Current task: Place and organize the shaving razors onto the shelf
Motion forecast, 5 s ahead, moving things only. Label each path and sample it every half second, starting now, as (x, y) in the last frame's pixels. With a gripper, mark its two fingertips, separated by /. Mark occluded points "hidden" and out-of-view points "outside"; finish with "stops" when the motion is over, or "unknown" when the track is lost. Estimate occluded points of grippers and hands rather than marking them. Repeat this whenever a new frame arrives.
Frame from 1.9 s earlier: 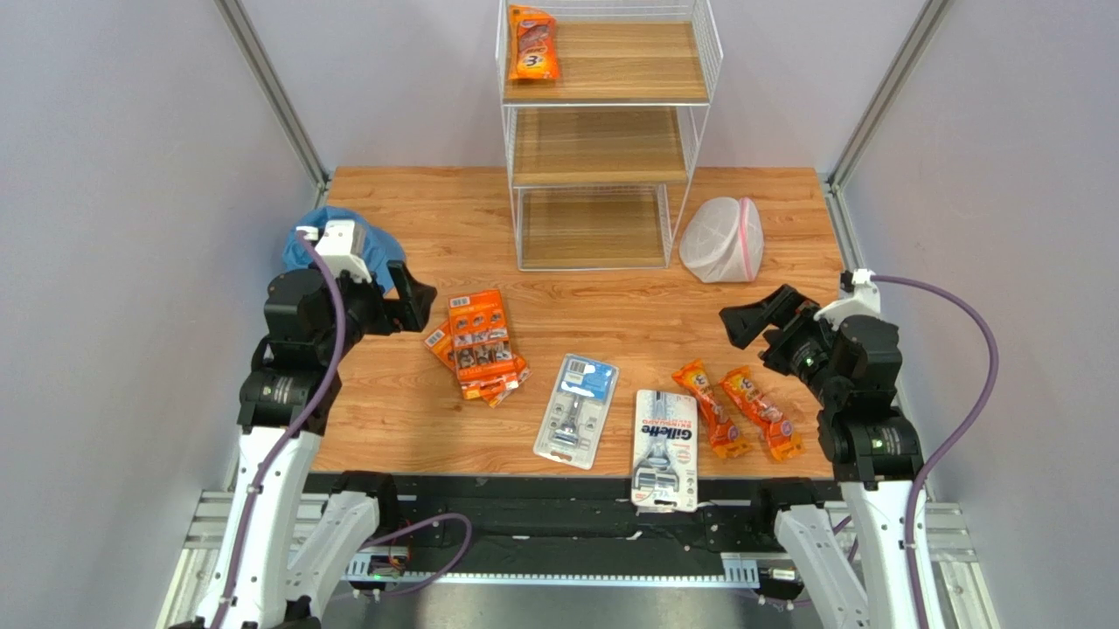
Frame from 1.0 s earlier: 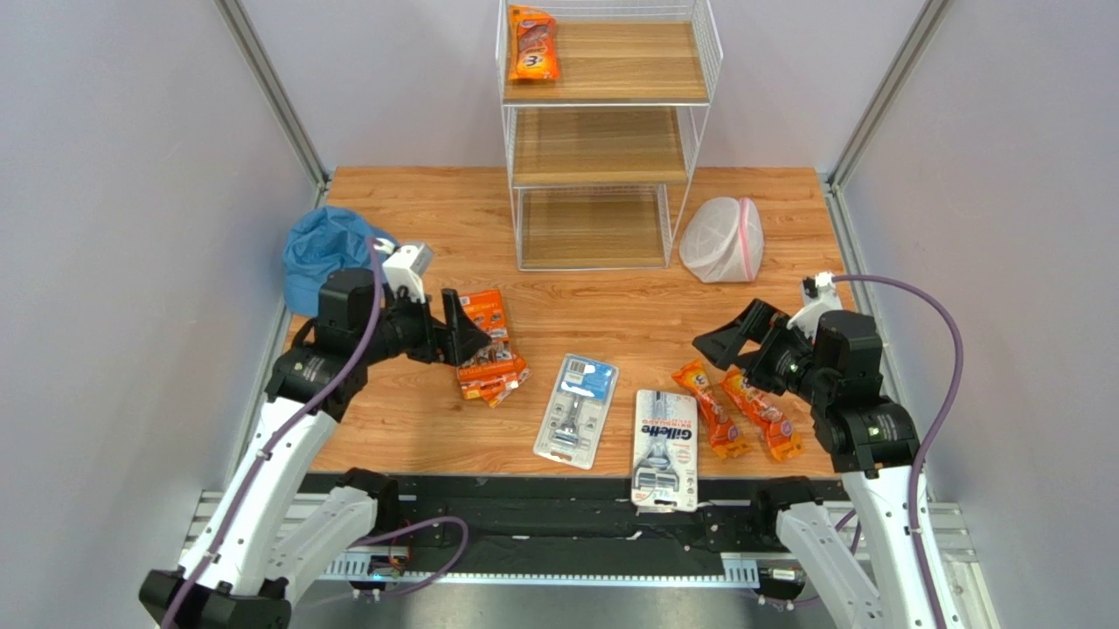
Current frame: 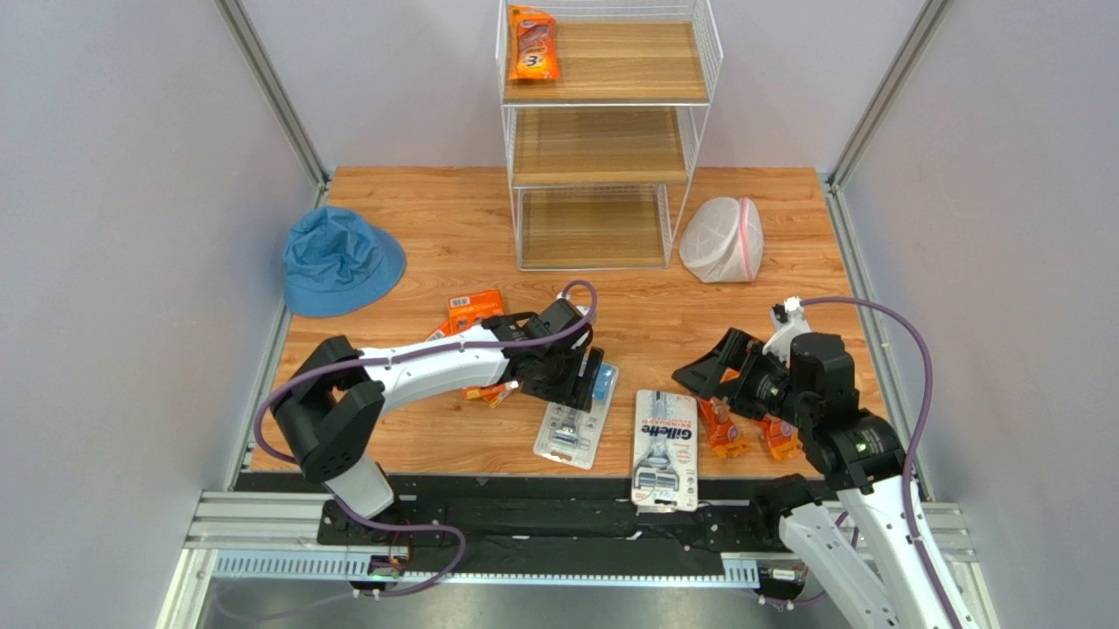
blue and white razor pack: (575, 411) (575, 411) (575, 411) (580, 411) (581, 395) (595, 340) (592, 341) (593, 338) (606, 348) (589, 379) (589, 381)
robot's left gripper: (555, 398)/(590, 408) (570, 396)/(599, 404) (566, 400)/(589, 406) (581, 404)/(585, 405) (582, 386)/(582, 386) (598, 329)/(598, 329) (591, 333)/(591, 333) (583, 330)/(590, 331) (533, 338)/(574, 343) (549, 339)/(570, 359) (553, 338)/(573, 359)
robot's right gripper: (674, 375)/(709, 389) (672, 377)/(706, 391) (671, 378)/(704, 392) (670, 381)/(703, 396) (665, 382)/(695, 394) (633, 379)/(661, 387) (589, 371)/(613, 374) (585, 368)/(586, 368) (602, 382)/(603, 381) (597, 419)/(598, 419) (598, 424)/(598, 423)

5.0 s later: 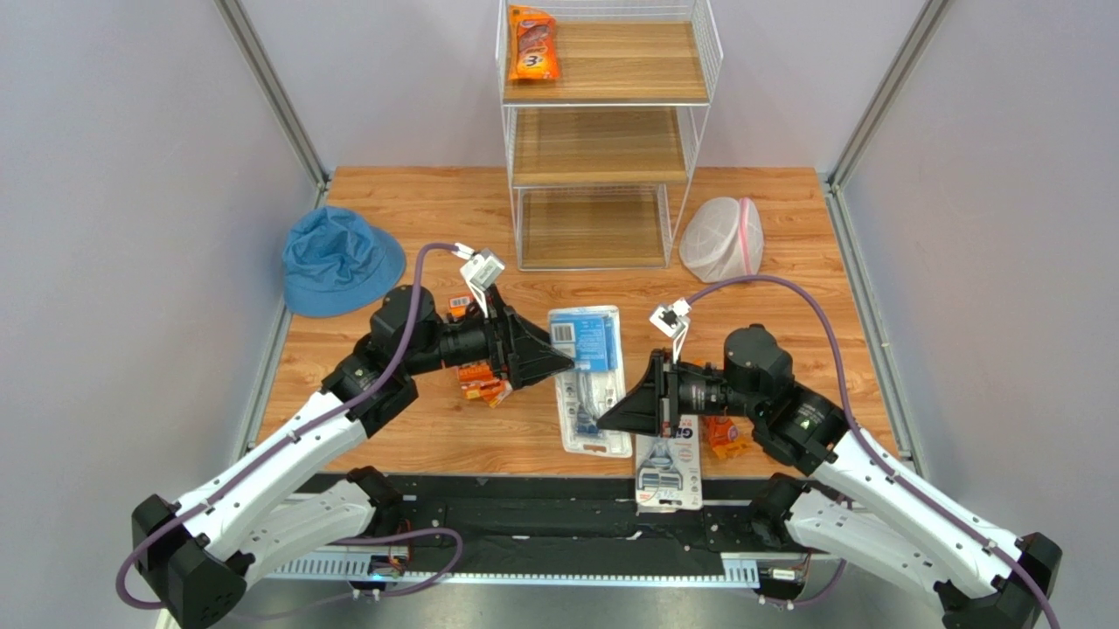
blue and white razor pack: (589, 381) (583, 388) (582, 371) (590, 329) (608, 301) (608, 300) (614, 298) (611, 297) (592, 273) (569, 217) (557, 175)
robot's left gripper: (555, 338)/(574, 359) (568, 343)/(580, 364) (580, 367)/(580, 369) (588, 299)/(589, 300) (603, 269)/(603, 269) (603, 271)/(603, 271) (594, 286)/(596, 286) (517, 294)/(549, 302) (476, 326)/(518, 332) (456, 348)/(498, 356) (446, 362)/(488, 371)
robot's right gripper: (598, 423)/(598, 422) (595, 431)/(595, 430) (592, 427)/(593, 424) (631, 405)/(649, 385) (629, 385)/(643, 375) (610, 363)/(617, 356) (611, 364)/(612, 363) (616, 360)/(616, 359) (592, 330)/(594, 330) (569, 263)/(571, 264) (552, 210)/(553, 211)

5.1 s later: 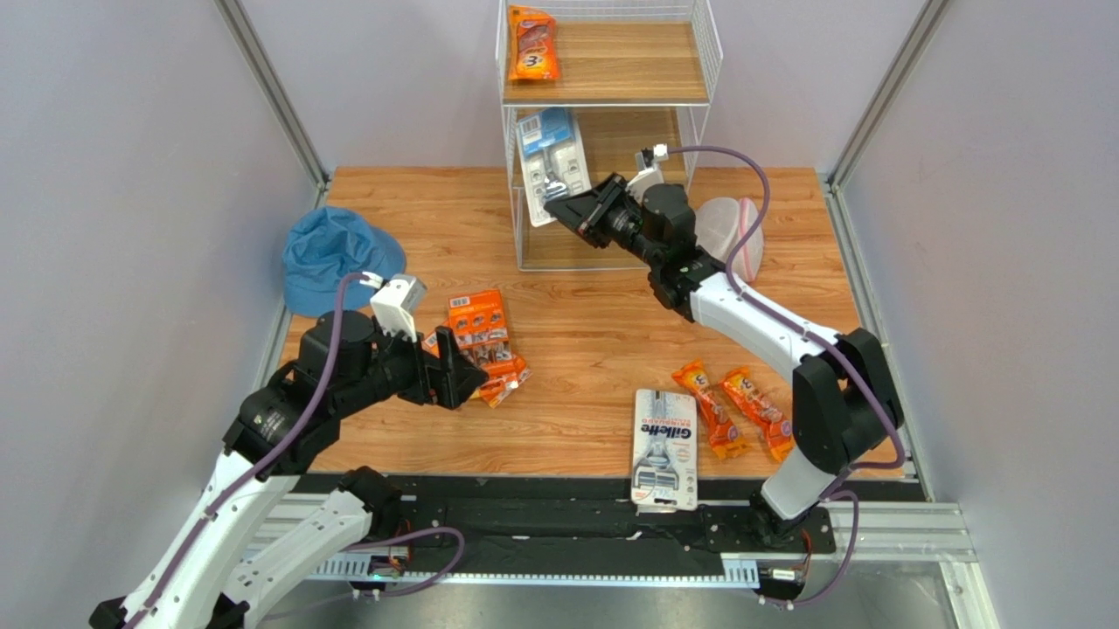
robot's left gripper: (444, 362)/(487, 372) (442, 367)/(484, 378) (446, 375)/(486, 387) (447, 378)/(485, 392) (452, 378)/(488, 393) (456, 381)/(492, 396) (481, 379)/(514, 391) (501, 386)/(530, 393) (577, 404)/(610, 409) (617, 431)/(644, 432) (640, 436)/(654, 436)
robot's right gripper: (549, 203)/(550, 205) (540, 181)/(542, 183) (537, 170)/(539, 173) (524, 163)/(536, 182) (529, 178)/(550, 209) (540, 196)/(560, 225) (583, 250)/(609, 274) (648, 348)/(679, 368) (674, 379)/(705, 399) (699, 404)/(730, 427) (707, 413)/(737, 437)

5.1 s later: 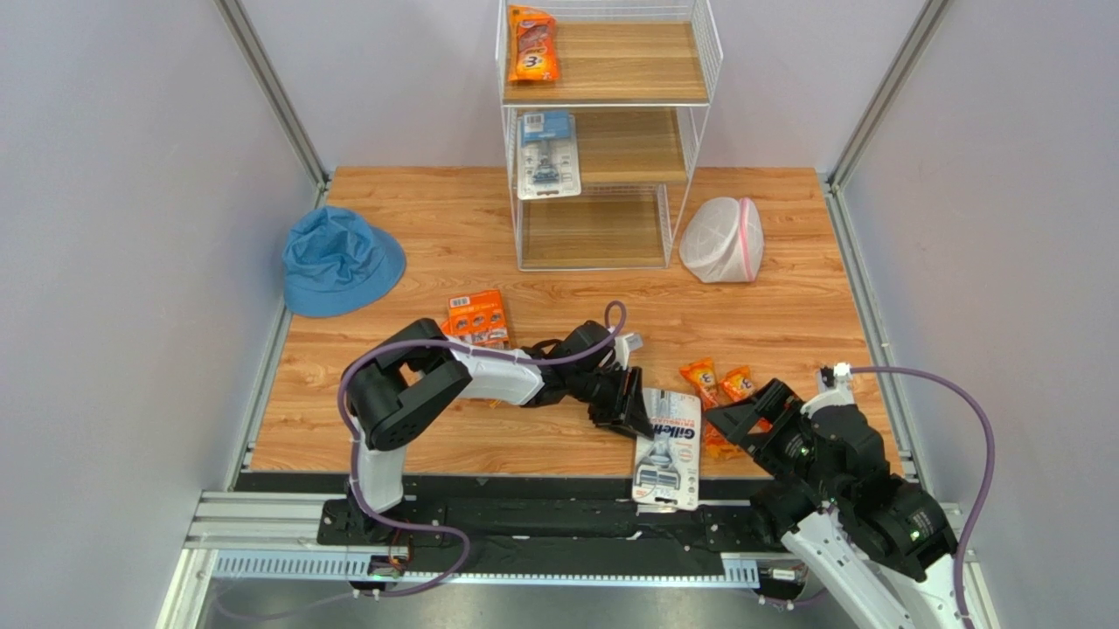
Gillette razor pack: (666, 449) (669, 450) (646, 417) (597, 388) (541, 379) (552, 402) (558, 416) (558, 416) (559, 414) (575, 401) (608, 377)
robot's left gripper: (641, 436)/(654, 436) (654, 437)/(654, 437) (639, 411)/(639, 411) (548, 361)/(548, 361) (538, 363)/(538, 363) (565, 378)/(586, 391) (568, 385)/(591, 400) (542, 403)/(563, 416) (551, 408)/(566, 417) (562, 408)/(562, 408) (611, 369)/(611, 369)
robot's right gripper: (707, 414)/(737, 437) (707, 415)/(737, 438) (699, 423)/(732, 445) (693, 428)/(725, 450) (695, 430)/(727, 451) (696, 430)/(727, 450) (696, 430)/(728, 451) (695, 430)/(726, 451) (695, 431)/(726, 451) (688, 430)/(719, 449) (667, 407)/(697, 423)

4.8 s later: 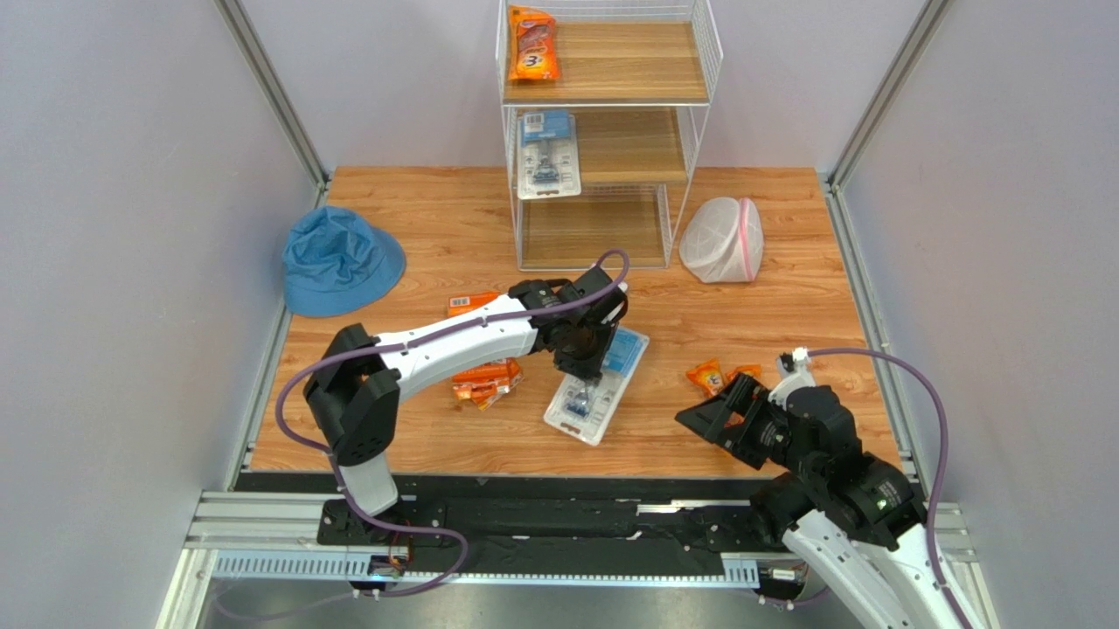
Gillette razor pack: (596, 383) (622, 370) (631, 370) (633, 359) (635, 380) (611, 396) (605, 405) (602, 414) (603, 402) (616, 351) (627, 333)
robot's left gripper: (594, 381)/(594, 381) (620, 370)/(620, 370) (629, 368)/(629, 368) (624, 357)/(635, 358) (576, 362)/(599, 366) (583, 372)/(594, 381) (578, 376)/(588, 387) (588, 385)/(591, 393) (589, 387)/(589, 387) (595, 329)/(595, 329) (609, 313)/(609, 313)
robot's right gripper: (678, 417)/(709, 435) (645, 396)/(674, 409) (611, 409)/(631, 415) (623, 398)/(624, 398) (634, 422)/(635, 422) (611, 447)/(611, 446) (610, 455)/(610, 454) (609, 467)/(609, 467) (609, 464)/(619, 451) (640, 427)/(655, 418) (639, 404)/(649, 400)

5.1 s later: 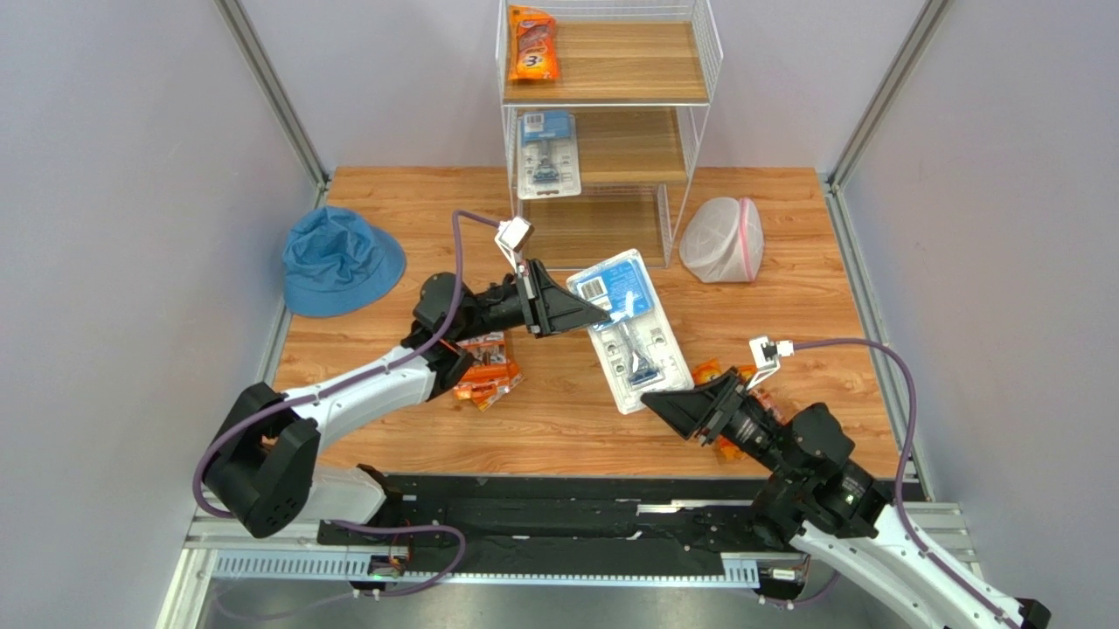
Gillette razor pack: (629, 332) (623, 337) (621, 339) (625, 339) (614, 295) (608, 214) (607, 157) (607, 170) (603, 192) (598, 182) (601, 151)
robot's left gripper: (608, 312)/(608, 312) (602, 321)/(602, 321) (584, 328)/(593, 328) (480, 339)/(512, 338) (458, 366)/(492, 365) (454, 373)/(488, 373) stops
robot's right gripper: (642, 397)/(649, 394) (638, 392)/(639, 392) (638, 394)/(639, 394) (640, 394)/(641, 393) (616, 342)/(617, 342) (617, 252)/(618, 253) (613, 194)/(614, 196) (617, 213)/(618, 214) (612, 232)/(613, 234) (603, 213)/(603, 215) (602, 182)/(602, 184)

